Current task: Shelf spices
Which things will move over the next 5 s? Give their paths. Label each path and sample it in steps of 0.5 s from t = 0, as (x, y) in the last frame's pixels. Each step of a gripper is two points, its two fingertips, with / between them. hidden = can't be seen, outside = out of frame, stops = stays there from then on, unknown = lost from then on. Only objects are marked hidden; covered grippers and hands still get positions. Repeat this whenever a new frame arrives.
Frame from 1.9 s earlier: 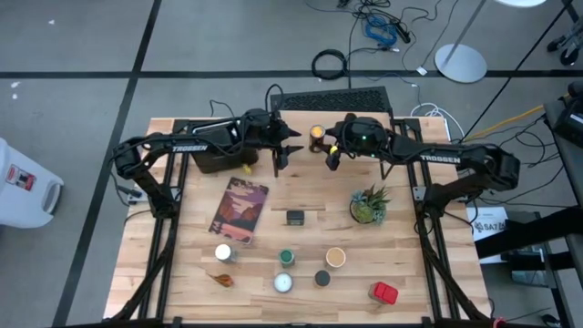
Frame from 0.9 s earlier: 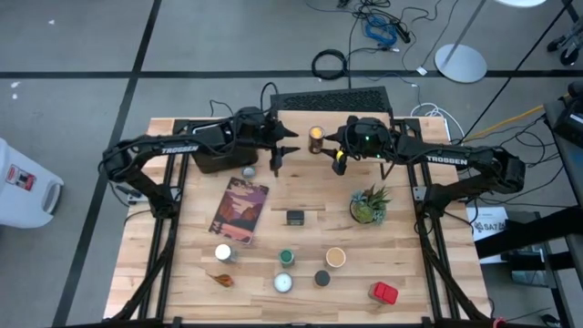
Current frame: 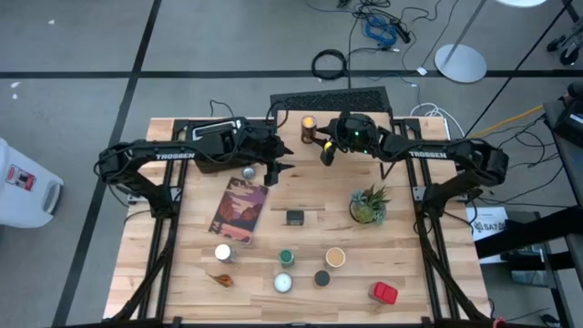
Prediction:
robot's left gripper: (294, 154)/(294, 167) (292, 156)/(292, 168) (288, 163)/(287, 176) (267, 161)/(269, 173) (251, 160)/(256, 170) (250, 159)/(255, 170) (261, 176)/(266, 188) (255, 186)/(261, 196) (258, 179)/(268, 184) (251, 174)/(262, 177) (248, 177)/(259, 180)
robot's right gripper: (312, 137)/(316, 130) (307, 137)/(310, 130) (312, 145)/(315, 137) (319, 165)/(320, 156) (319, 175)/(320, 165) (320, 176)/(321, 167) (322, 180)/(323, 171) (322, 191)/(322, 181) (324, 195)/(323, 185) (325, 200)/(324, 190) (326, 204)/(325, 194)

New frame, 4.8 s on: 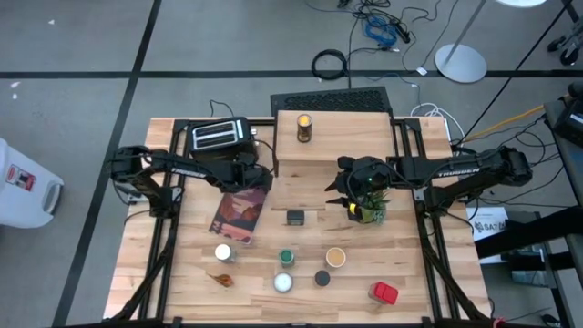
yellow jar lid: hidden hidden hidden hidden hidden hidden (301, 165) (308, 174) (318, 175) stops
robot's left gripper: (248, 172)/(259, 175) (250, 177)/(258, 180) (255, 177)/(255, 178) (263, 179)/(264, 179) (271, 175)/(271, 175) (287, 164)/(287, 164) (303, 172)/(303, 172) (309, 185)/(309, 185) (318, 183)/(318, 183) stops
robot's right gripper: (326, 202)/(324, 192) (327, 205)/(325, 195) (327, 205)/(325, 195) (327, 205)/(325, 195) (327, 205)/(325, 195) (325, 205)/(323, 195) (316, 204)/(315, 191) (319, 199)/(318, 178) (321, 193)/(323, 170) (324, 188)/(327, 165) (321, 185)/(325, 163)

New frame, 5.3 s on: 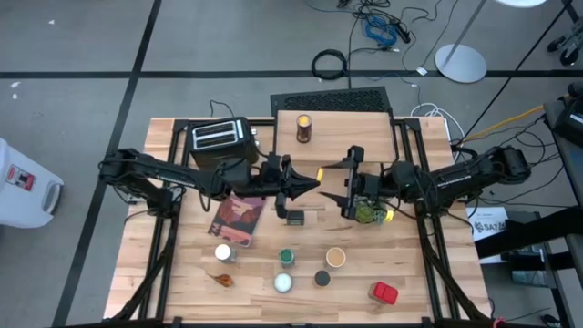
yellow jar lid: (320, 174) (321, 174) (321, 175) (320, 176) (322, 172) (320, 159) (312, 132) (304, 110) (304, 106) (303, 110) (302, 114)
robot's left gripper: (320, 182)/(320, 182) (321, 182)/(321, 182) (321, 183)/(321, 183) (321, 184)/(321, 185) (319, 184)/(319, 189) (311, 187)/(312, 193) (299, 194)/(300, 200) (296, 199)/(297, 206) stops
robot's right gripper: (319, 190)/(321, 167) (314, 188)/(316, 165) (314, 185)/(316, 169) (314, 185)/(316, 169) (315, 183)/(317, 166) (314, 168)/(317, 152) (307, 137)/(310, 121) (299, 116)/(302, 102) (301, 113)/(303, 100) (304, 120)/(305, 109) (305, 121)/(305, 110)

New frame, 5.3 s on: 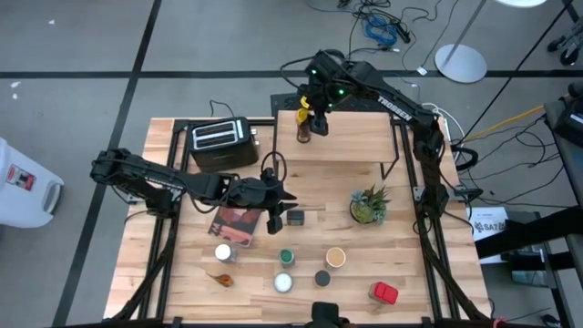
yellow jar lid: (302, 117) (300, 118) (301, 116) (304, 112) (311, 113) (319, 114) (323, 115) stops
robot's left gripper: (296, 198)/(298, 204) (296, 198)/(298, 204) (296, 198)/(297, 204) (296, 193)/(298, 199) (291, 157)/(295, 162) (288, 138)/(292, 141) (296, 137)/(300, 141) (303, 142)/(306, 147) (297, 142)/(300, 147) (296, 138)/(299, 144) (282, 109)/(286, 113)
robot's right gripper: (302, 124)/(302, 112) (300, 126)/(300, 115) (300, 125)/(300, 114) (304, 120)/(305, 107) (313, 123)/(314, 111) (321, 122)/(322, 109) (323, 122)/(323, 109) (327, 124)/(328, 112) stops

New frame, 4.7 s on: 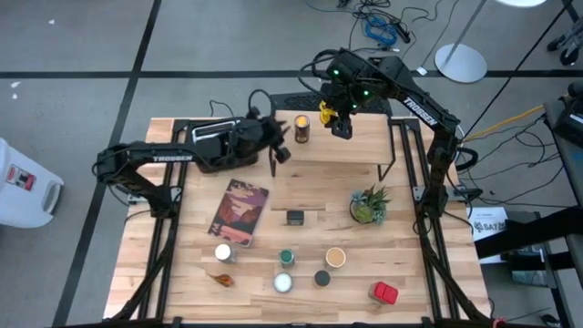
spice jar with orange powder: (302, 128) (302, 128) (306, 130) (311, 131) (315, 132) (319, 134) (322, 136) stops
yellow jar lid: (326, 117) (326, 117) (326, 117) (326, 117) (329, 116) (330, 116) (330, 117) (328, 118) (327, 120) (325, 123) (326, 129)
robot's left gripper: (286, 120)/(290, 125) (281, 108)/(285, 112) (292, 110)/(296, 114) (302, 117)/(305, 121) (309, 116)/(312, 121) (313, 117)/(317, 122) (318, 121)/(321, 126) (320, 120)/(324, 125) (312, 122)/(315, 127) stops
robot's right gripper: (327, 125)/(328, 112) (326, 125)/(328, 112) (325, 124)/(326, 111) (325, 124)/(326, 111) (328, 125)/(330, 113) (331, 125)/(333, 113) (331, 125)/(333, 113) (330, 125)/(333, 113) (325, 130)/(326, 119) (324, 130)/(327, 119) (326, 136)/(328, 126)

